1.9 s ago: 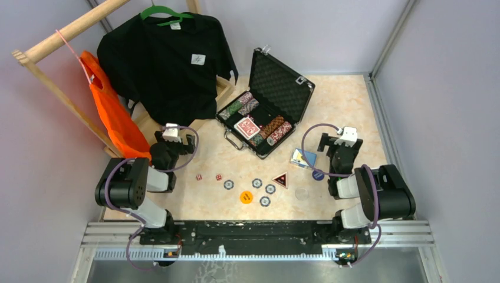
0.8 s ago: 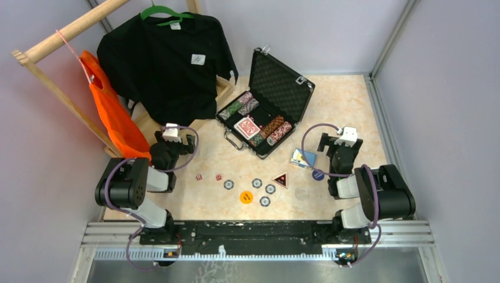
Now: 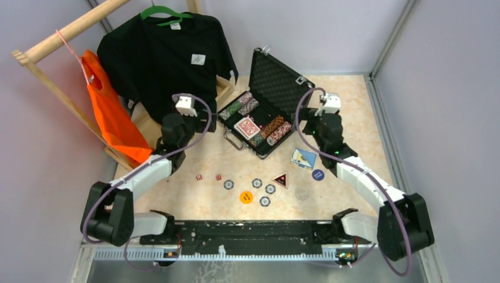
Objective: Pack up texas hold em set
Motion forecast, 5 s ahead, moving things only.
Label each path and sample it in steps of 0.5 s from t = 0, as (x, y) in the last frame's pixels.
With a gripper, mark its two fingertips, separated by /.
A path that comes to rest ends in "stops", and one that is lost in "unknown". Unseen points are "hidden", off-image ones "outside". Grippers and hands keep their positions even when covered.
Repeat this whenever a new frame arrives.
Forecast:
black poker case: (267, 103) (267, 103) (267, 103) (267, 103) (267, 103) (267, 103) (266, 103) (269, 101) (275, 99) stops
robot's left gripper: (196, 112)/(216, 114) (196, 138)/(215, 137) (193, 141)/(210, 137) (191, 145)/(209, 140) (192, 145)/(210, 140) (192, 145)/(210, 140) (193, 146)/(210, 141) (193, 146)/(211, 141) (195, 146)/(213, 142) (196, 148)/(215, 143) (200, 141)/(218, 138)
robot's right gripper: (293, 115)/(314, 117) (277, 125)/(277, 125) (268, 133)/(278, 136) (263, 141)/(272, 145) (264, 143)/(273, 147) (266, 149)/(274, 151) (269, 151)/(272, 152) (278, 148)/(281, 148) (297, 141)/(299, 142) (304, 136)/(306, 136) (304, 129)/(314, 133)

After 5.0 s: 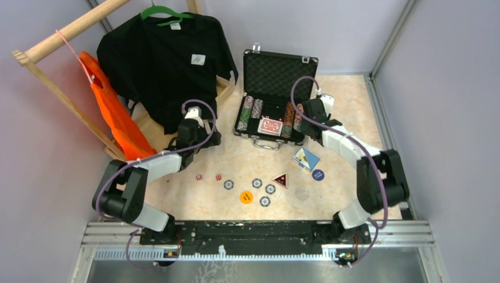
black poker case: (276, 98) (276, 98) (276, 98) (276, 98) (273, 100) (269, 103) stops
robot's left gripper: (201, 137)/(219, 134) (220, 109)/(235, 110) (222, 106)/(236, 108) (228, 110)/(240, 112) (237, 114)/(237, 114) (231, 122)/(231, 122) (213, 124)/(232, 126) (207, 122)/(227, 121) (195, 150)/(215, 145) (204, 153)/(222, 147) (205, 153)/(223, 147)
robot's right gripper: (304, 127)/(314, 131) (301, 119)/(308, 121) (301, 120)/(308, 122) (302, 122)/(309, 124) (303, 124)/(309, 126) (303, 124)/(309, 126) (296, 125)/(311, 128) (265, 149)/(279, 143) (248, 178)/(260, 169) (249, 178)/(262, 170) (251, 181)/(261, 175)

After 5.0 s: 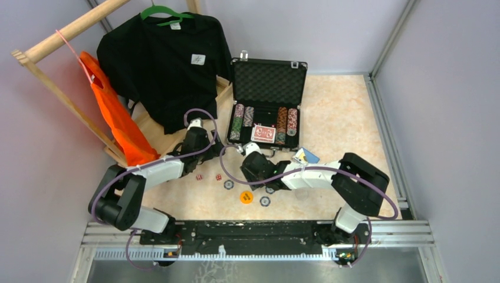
robot's right gripper: (251, 181)/(261, 175) (250, 185)/(261, 177) (252, 187)/(260, 181) (253, 186)/(259, 182) (249, 185)/(260, 178) (246, 183)/(256, 177) (248, 182)/(255, 178) (250, 178)/(256, 174) (265, 185)/(272, 181) (266, 187)/(274, 183) (265, 189)/(276, 183)

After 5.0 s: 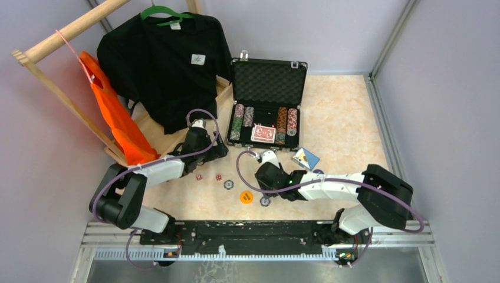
robot's right gripper: (265, 189)/(276, 184) (266, 189)/(274, 186) (260, 186)/(267, 182) (253, 181)/(260, 177) (251, 179)/(263, 172) (260, 198)/(273, 190) (259, 203)/(269, 195) (260, 204)/(269, 197) (260, 202)/(267, 197) (260, 201)/(267, 197) (260, 195)/(267, 190)

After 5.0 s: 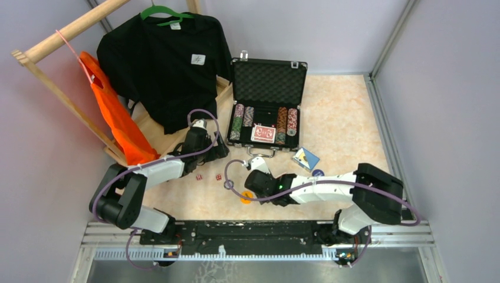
robot's right gripper: (261, 193)/(267, 189) (254, 180)/(260, 175) (254, 178)/(261, 174) (251, 179)/(262, 171) (232, 178)/(242, 169) (225, 182)/(234, 173) (223, 186)/(232, 177) (222, 189)/(231, 179) stops

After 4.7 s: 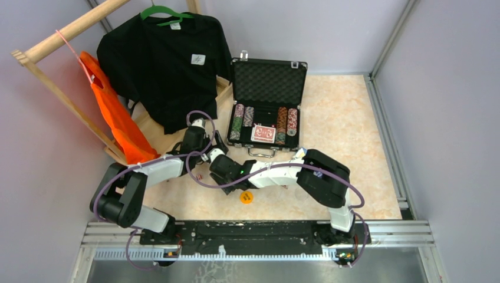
robot's right gripper: (224, 187)/(231, 181) (226, 188)/(233, 182) (235, 185)/(242, 179) (246, 175)/(254, 170) (253, 177)/(260, 172) (253, 178)/(262, 171) (252, 176)/(262, 169) (250, 179)/(260, 171) stops

